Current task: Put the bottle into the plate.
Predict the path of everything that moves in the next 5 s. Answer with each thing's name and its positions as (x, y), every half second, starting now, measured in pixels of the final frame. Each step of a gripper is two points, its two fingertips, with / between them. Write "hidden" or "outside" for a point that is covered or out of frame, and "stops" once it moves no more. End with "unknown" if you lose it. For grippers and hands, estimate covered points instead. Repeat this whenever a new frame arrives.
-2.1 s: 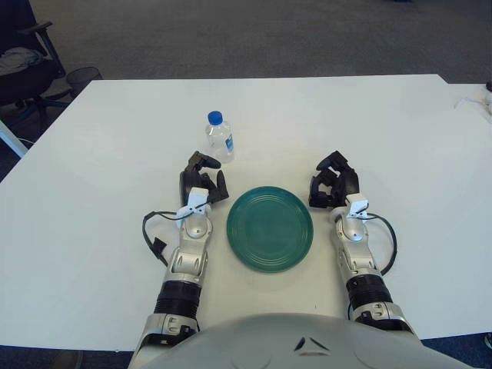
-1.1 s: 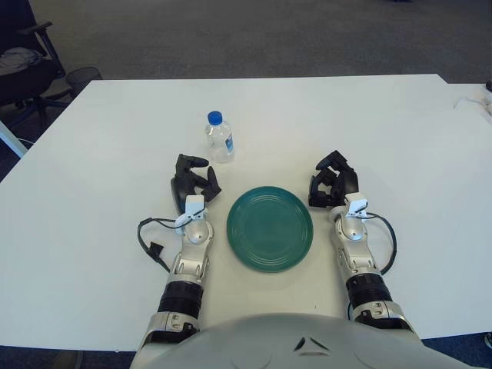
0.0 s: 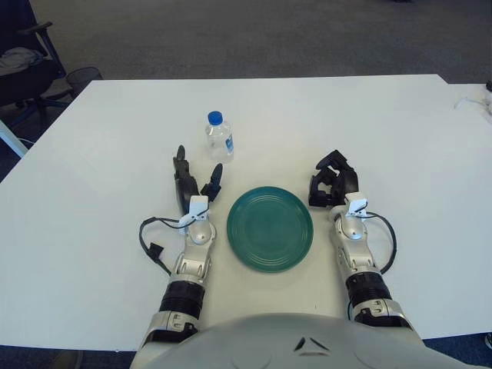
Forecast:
left gripper: (221, 164)/(181, 146) (224, 165)/(187, 142) (224, 154)/(190, 133) (224, 148)/(190, 131) (224, 145)/(190, 130) (224, 143)/(190, 128) (226, 139)/(194, 124) (233, 137)/(206, 120) (235, 135)/(210, 117) (237, 133)/(212, 115) (240, 134)/(215, 115)

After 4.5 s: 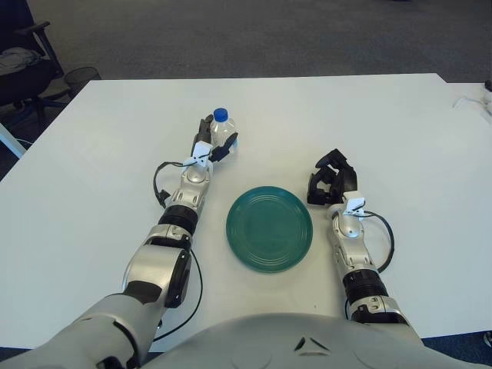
clear plastic bottle with blue cap: (224, 135) (226, 134) (228, 134) (230, 134) (233, 135) (234, 136) (235, 137) (235, 134) (235, 115) (240, 110) (256, 146)
left gripper: (237, 133)/(212, 115) (240, 134)/(215, 115) (243, 135)/(218, 115) (244, 136)/(222, 118) (244, 137)/(225, 121) (245, 138)/(227, 123) (245, 138)/(229, 124) (244, 135)/(229, 120) (246, 121)/(229, 98) (252, 125)/(243, 91) (261, 168)/(274, 132)

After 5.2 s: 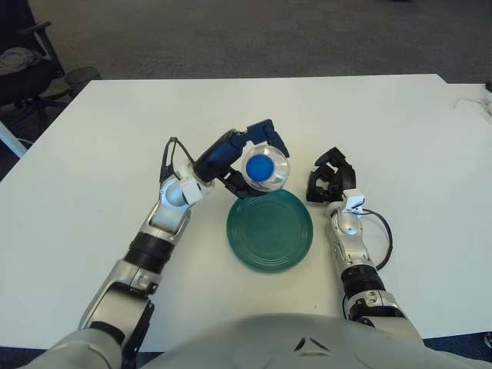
clear plastic bottle with blue cap: (265, 168) (268, 182) (271, 197) (271, 199) (268, 203) (269, 207) (271, 212) (272, 216) (273, 217) (273, 220) (273, 222)
left gripper: (265, 191)/(288, 156) (261, 198)/(289, 170) (258, 204)/(290, 184) (257, 207)/(288, 189) (255, 211)/(285, 193) (256, 213)/(287, 197) (256, 216)/(288, 201) (256, 218)/(290, 205) (257, 218)/(292, 206) (257, 225)/(303, 199) (255, 233)/(316, 188)

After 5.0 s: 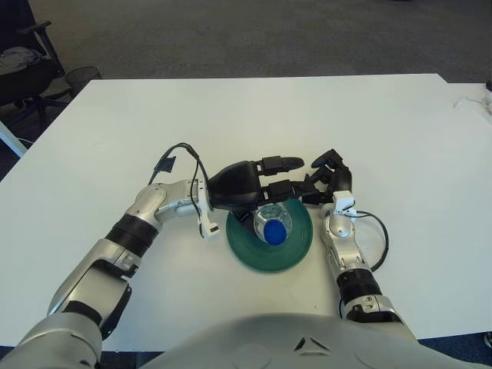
clear plastic bottle with blue cap: (273, 222) (283, 248) (282, 258) (274, 257) (264, 254) (263, 253) (268, 253) stops
left gripper: (255, 233)/(316, 188) (256, 232)/(315, 187) (256, 230)/(315, 185) (257, 226)/(315, 179) (257, 223)/(314, 172) (256, 178)/(292, 127) (233, 116)/(244, 83) (208, 99)/(208, 88) (210, 123)/(210, 114) (213, 146)/(212, 141) (214, 151)/(213, 146)

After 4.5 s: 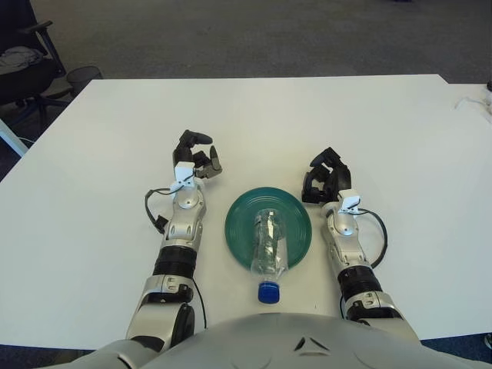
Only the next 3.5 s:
left gripper: (213, 146)/(212, 141) (214, 151)/(213, 146) (214, 157)/(214, 151) (220, 160)/(220, 154) (224, 161)/(225, 155) stops

